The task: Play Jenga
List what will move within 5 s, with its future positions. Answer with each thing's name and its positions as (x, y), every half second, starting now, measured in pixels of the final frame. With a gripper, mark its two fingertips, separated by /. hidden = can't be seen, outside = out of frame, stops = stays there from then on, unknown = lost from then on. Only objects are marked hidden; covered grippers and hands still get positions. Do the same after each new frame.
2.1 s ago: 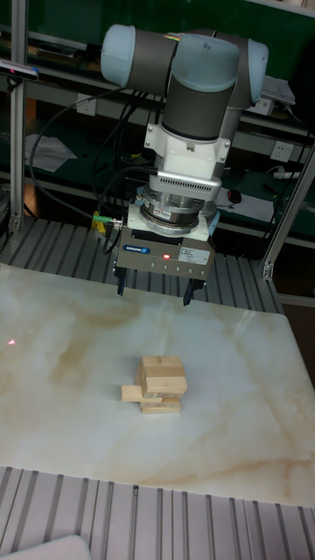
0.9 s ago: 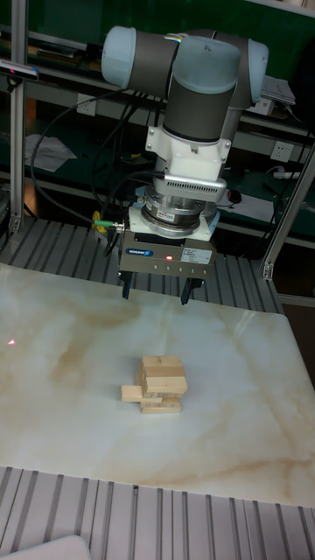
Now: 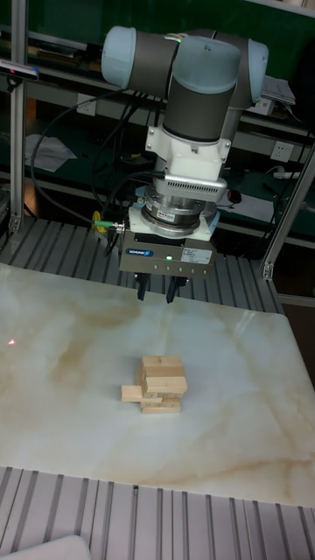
black two-finger gripper: (141, 300)/(169, 303) (148, 301)/(162, 302) (152, 301)/(157, 302) (150, 303)/(155, 303) (148, 305)/(153, 305) (147, 310)/(151, 308) (149, 313)/(152, 312) (153, 314)/(155, 313) (153, 313)/(155, 311) (149, 311)/(151, 309) (147, 311)/(148, 309)

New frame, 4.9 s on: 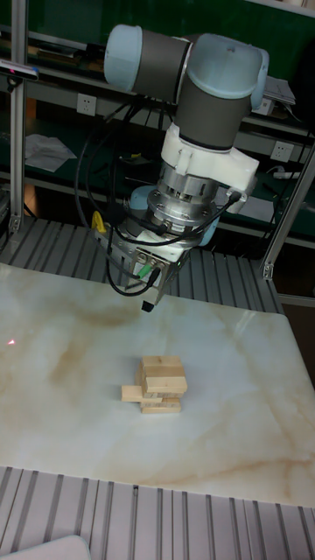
black two-finger gripper: (146, 311)/(148, 309) (148, 313)/(150, 311) (150, 315)/(151, 313) (156, 316)/(157, 314) (154, 323)/(155, 320) (153, 336)/(155, 330) (153, 349)/(155, 339) (151, 360)/(154, 347) (148, 365)/(150, 351) (145, 369)/(147, 354) (143, 372)/(145, 358)

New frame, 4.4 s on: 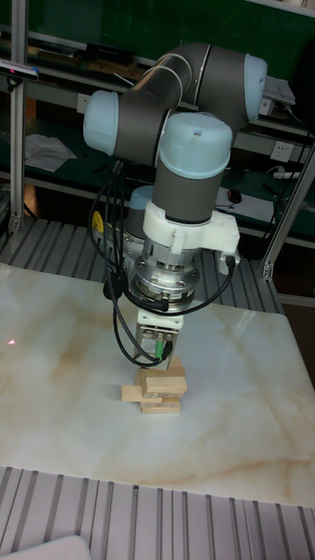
black two-finger gripper: (146, 368)/(148, 353) (143, 372)/(145, 357) (141, 375)/(143, 361) (139, 379)/(141, 365) (137, 384)/(139, 370) (135, 386)/(137, 371) (133, 385)/(135, 370) stops

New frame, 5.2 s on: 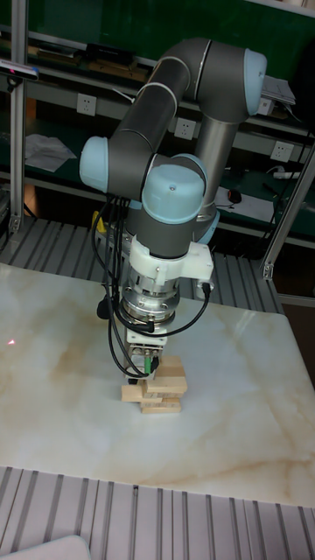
black two-finger gripper: (132, 384)/(134, 370) (132, 389)/(134, 374) (132, 394)/(134, 379) (132, 396)/(134, 381) (133, 398)/(135, 384) (132, 400)/(134, 386) (131, 402)/(133, 387) (130, 404)/(132, 389) (130, 405)/(132, 390) stops

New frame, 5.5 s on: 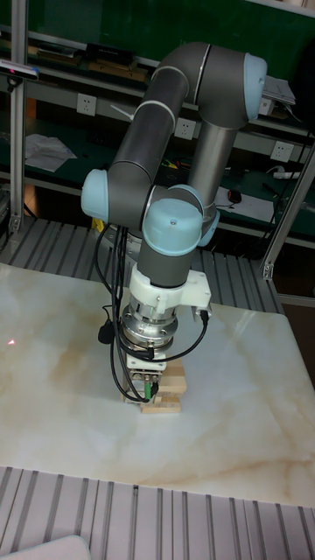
light wooden Jenga block: (142, 393) (141, 392) (140, 391) (140, 391) (139, 391) (138, 391) (138, 390) stops
black two-finger gripper: (132, 402)/(133, 392) (131, 401)/(133, 391) (130, 400)/(132, 390) (129, 399)/(131, 389) (129, 399)/(130, 389) (128, 399)/(129, 389) (127, 399)/(129, 389) (127, 399)/(128, 388) stops

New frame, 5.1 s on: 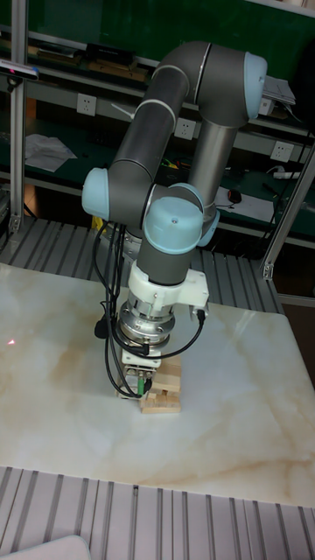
light wooden Jenga block: (136, 389) (136, 389) (135, 388) (134, 388) (133, 388) (131, 387) (130, 387) (128, 386) stops
black two-finger gripper: (125, 398)/(127, 387) (125, 398)/(127, 387) (124, 398)/(126, 387) (123, 398)/(125, 387) (122, 398)/(124, 387) (121, 397)/(123, 386) (119, 397)/(121, 386) (117, 396)/(119, 385) (117, 396)/(119, 385) stops

